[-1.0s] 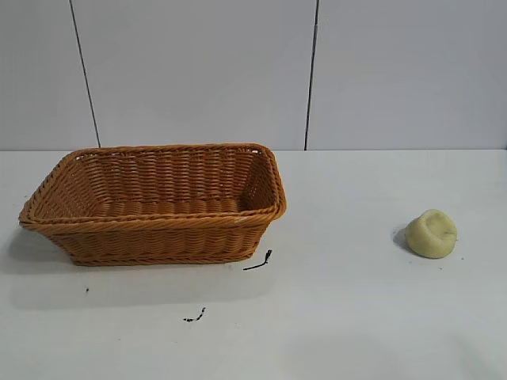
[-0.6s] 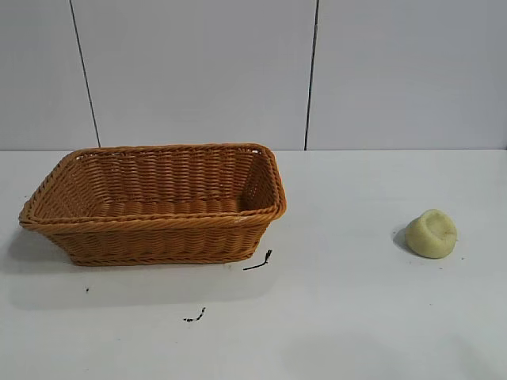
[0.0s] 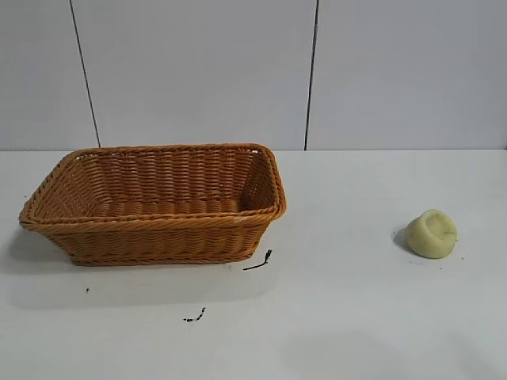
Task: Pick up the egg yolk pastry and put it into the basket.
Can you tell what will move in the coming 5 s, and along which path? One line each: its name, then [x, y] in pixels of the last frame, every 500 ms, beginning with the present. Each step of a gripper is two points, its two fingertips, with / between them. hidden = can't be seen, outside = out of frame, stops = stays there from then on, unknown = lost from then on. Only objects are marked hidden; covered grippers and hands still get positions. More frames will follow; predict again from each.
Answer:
egg yolk pastry: [431, 234] [431, 234] [431, 234] [431, 234] [431, 234] [431, 234] [431, 233] [441, 182] [452, 109] [418, 70] [262, 73]
black robot gripper: outside outside outside outside [399, 225]/[472, 221] [396, 238]/[467, 234] [413, 246]/[452, 238] [432, 195]/[457, 183] [443, 124]/[471, 109] [407, 83]/[436, 68] [255, 86]/[280, 70]

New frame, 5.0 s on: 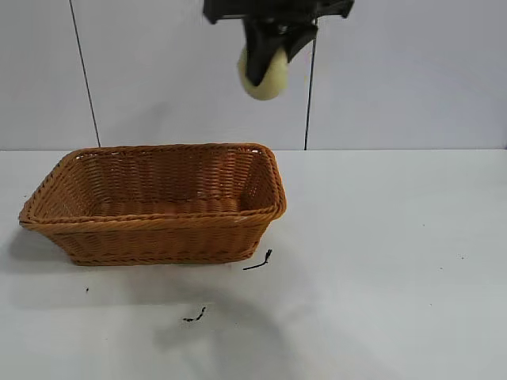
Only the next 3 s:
egg yolk pastry: [262, 73] [204, 181] [197, 196] [193, 205] stops
black robot gripper: [255, 86]/[280, 70] [198, 194]/[219, 180] [189, 148]/[235, 130] [240, 101]/[300, 83] [368, 86]/[431, 80] [423, 80]/[494, 81] outside

